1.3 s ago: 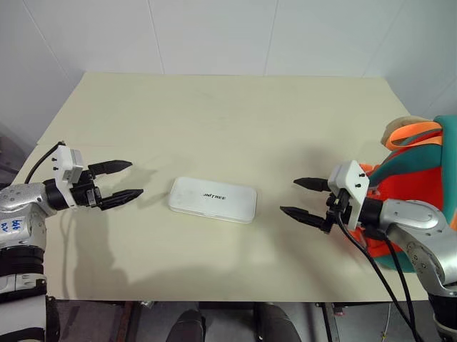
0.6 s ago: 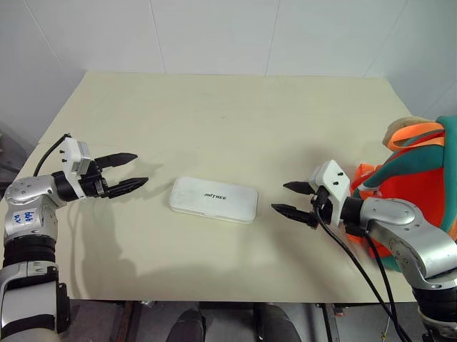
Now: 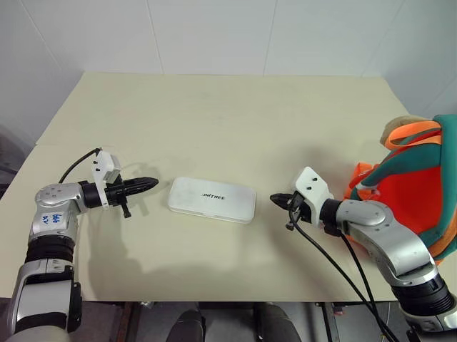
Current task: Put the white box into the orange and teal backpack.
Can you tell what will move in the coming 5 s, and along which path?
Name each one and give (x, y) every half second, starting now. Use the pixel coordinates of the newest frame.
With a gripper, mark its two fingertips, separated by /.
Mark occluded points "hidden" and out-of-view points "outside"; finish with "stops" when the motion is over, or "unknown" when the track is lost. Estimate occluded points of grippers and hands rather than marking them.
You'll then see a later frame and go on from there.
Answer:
white box: (213, 199) (213, 201) (213, 203) (215, 207) (215, 210) (216, 214) (216, 216) (216, 216) (216, 216) (214, 213) (213, 210)
left gripper: (158, 180)/(159, 182) (162, 188)/(162, 190) (166, 196)/(166, 198) (171, 206)/(171, 209) (168, 208)/(170, 216) (165, 210)/(168, 223) (158, 202)/(164, 218) (149, 185)/(159, 199) (164, 207)/(171, 209) (178, 215)/(184, 209) (185, 212)/(190, 206)
right gripper: (271, 196)/(270, 198) (266, 199)/(266, 202) (261, 203)/(261, 205) (259, 207)/(259, 209) (265, 207)/(262, 216) (270, 207)/(264, 223) (278, 200)/(269, 222) (287, 186)/(276, 210) (274, 189)/(264, 214) (268, 189)/(258, 214) (267, 189)/(258, 214)

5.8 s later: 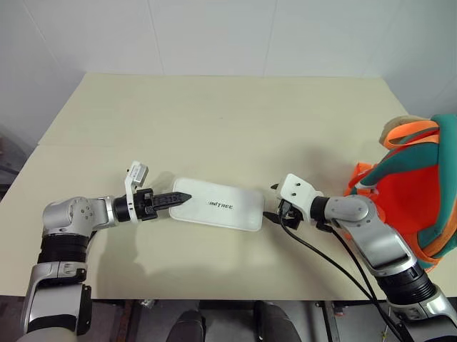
white box: (217, 204) (201, 181) (211, 167) (221, 164) (220, 165) (218, 166) (215, 167) (211, 167) (203, 162) (187, 155) (176, 153)
orange and teal backpack: (418, 192) (418, 192) (418, 192) (418, 192) (418, 192) (418, 192) (418, 192) (404, 187) (371, 175) (328, 163) (308, 172)
beige plush keychain: (406, 135) (406, 135) (406, 135) (406, 135) (406, 135) (406, 135) (406, 135) (381, 133) (330, 131) (266, 134) (231, 166)
left gripper: (186, 201)/(192, 197) (173, 182)/(177, 176) (180, 170)/(184, 164) (190, 167)/(195, 161) (189, 167)/(194, 161) (187, 168)/(192, 162) (185, 169)/(190, 164) (181, 170)/(186, 165) (173, 166)/(178, 160) (157, 159)/(162, 153) (147, 155)/(151, 150)
right gripper: (271, 187)/(262, 213) (286, 165)/(266, 185) (332, 163)/(297, 175) (385, 177)/(342, 178) (398, 177)/(361, 179) (388, 169)/(364, 170) (377, 161)/(366, 161) (348, 154)/(342, 155) (300, 151)/(294, 153) (254, 163)/(248, 166) (253, 207)/(249, 211)

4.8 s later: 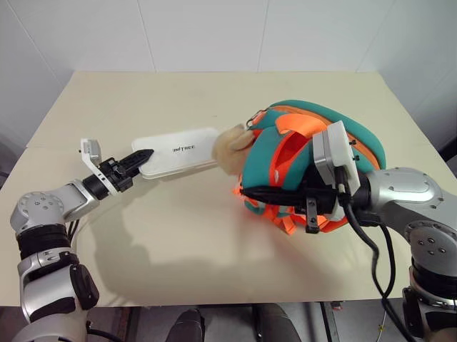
white box: (179, 153) (173, 153) (165, 146) (155, 144) (170, 151) (212, 152) (239, 162) (275, 167) hidden hidden hidden
orange and teal backpack: (313, 165) (301, 183) (299, 180) (297, 176) (296, 174) (296, 173) (293, 175) (288, 172) (285, 176) (283, 175) (281, 174)
beige plush keychain: (235, 150) (225, 188) (226, 193) (224, 191) (222, 194) (218, 191) (210, 191) (218, 190) (221, 199) (222, 193) (233, 190)
left gripper: (150, 156)/(154, 150) (143, 154)/(147, 149) (130, 149)/(134, 144) (113, 142)/(116, 144) (126, 142)/(131, 153) (169, 139)/(173, 152) (204, 147)/(206, 162) (247, 155)/(248, 167) (250, 154)/(250, 178) (228, 139)/(230, 171) (211, 136)/(213, 173)
right gripper: (245, 187)/(240, 191) (266, 236)/(263, 241) (274, 233)/(271, 238) (270, 226)/(267, 230) (268, 222)/(265, 226) (265, 222)/(262, 226) (259, 222)/(256, 227) (255, 218)/(252, 222) (253, 219)/(250, 224) (252, 218)/(249, 222) (250, 217)/(247, 221)

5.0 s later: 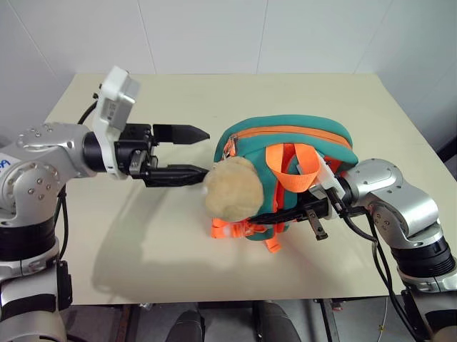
orange and teal backpack: (281, 174) (275, 172) (273, 171) (271, 170) (271, 170) (271, 170) (269, 170) (266, 170) (260, 168) stops
beige plush keychain: (233, 190) (251, 187) (185, 171) (191, 162) (192, 160) (197, 162) (185, 162) (169, 162) (165, 179) (171, 188) (178, 193)
left gripper: (211, 136)/(213, 173) (228, 152)/(237, 194) (208, 159)/(216, 201) (171, 129)/(190, 164) (174, 138)/(190, 168) (191, 147)/(198, 165) (180, 146)/(185, 161) (161, 143)/(166, 157) (162, 163)/(164, 176) (170, 173)/(172, 185) (178, 178)/(179, 191)
right gripper: (250, 217)/(247, 221) (247, 214)/(244, 219) (246, 214)/(243, 219) (246, 215)/(243, 219) (246, 215)/(243, 219) (245, 215)/(242, 219) (244, 214)/(241, 219) (243, 214)/(240, 219) (242, 215)/(239, 219) (242, 214)/(239, 218) (240, 211)/(237, 216)

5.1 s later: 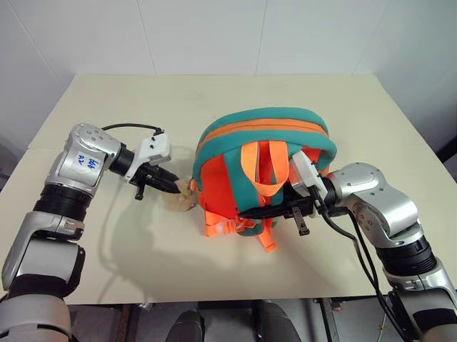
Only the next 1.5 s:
orange and teal backpack: (261, 168) (268, 169) (271, 172) (271, 172)
beige plush keychain: (180, 194) (184, 185) stops
left gripper: (180, 180)/(181, 192) (184, 149)/(190, 174) (155, 141)/(164, 168) (131, 132)/(139, 160)
right gripper: (240, 211)/(237, 215) (257, 197)/(242, 222) (286, 183)/(281, 217) (351, 170)/(336, 198)

